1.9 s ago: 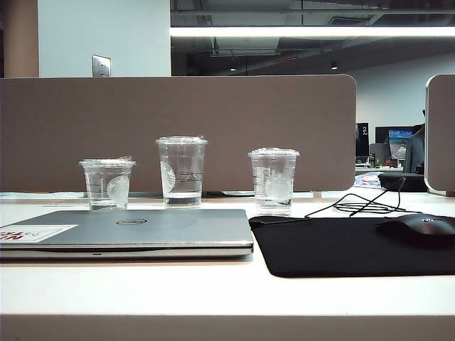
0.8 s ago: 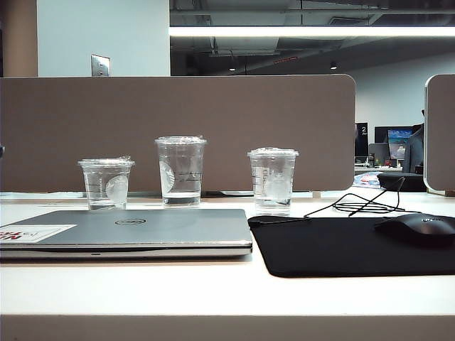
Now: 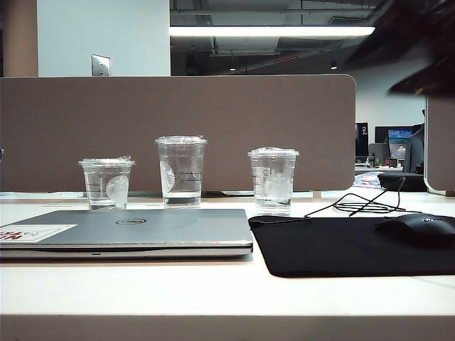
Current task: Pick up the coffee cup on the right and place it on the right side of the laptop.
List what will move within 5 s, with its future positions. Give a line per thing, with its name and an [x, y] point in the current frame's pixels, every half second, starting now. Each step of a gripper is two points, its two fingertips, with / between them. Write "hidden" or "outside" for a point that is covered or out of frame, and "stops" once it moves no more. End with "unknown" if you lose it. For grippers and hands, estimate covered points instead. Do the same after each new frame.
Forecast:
clear plastic lidded cup: [274, 180] [274, 180] [273, 180] [271, 180] [268, 180] [267, 180] [267, 180] [267, 180] [266, 180] [265, 178] [267, 163]
robot's right gripper: [342, 59]/[387, 82] [282, 160]/[317, 164] [267, 190]/[299, 192] [257, 183]/[288, 186] [250, 193]/[280, 195] [251, 194]/[280, 196] [250, 191]/[280, 194] [251, 191]/[279, 194] [255, 191]/[275, 193] [252, 189]/[272, 192] [253, 173]/[273, 177]

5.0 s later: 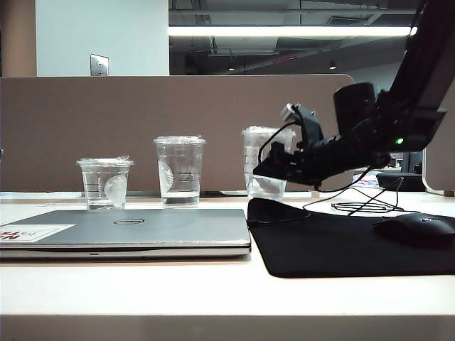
clear plastic lidded cup: [267, 162] [288, 156] [306, 172] [307, 186] [308, 190] stops
robot's right gripper: [253, 171]/[273, 175] [273, 167]/[295, 172] [288, 184]/[313, 191] [291, 200]/[318, 205] [285, 203]/[323, 209] [312, 170]/[354, 179] [356, 120]/[367, 132] [356, 99]/[356, 99] [357, 97]/[357, 97] [369, 100]/[369, 100] outside

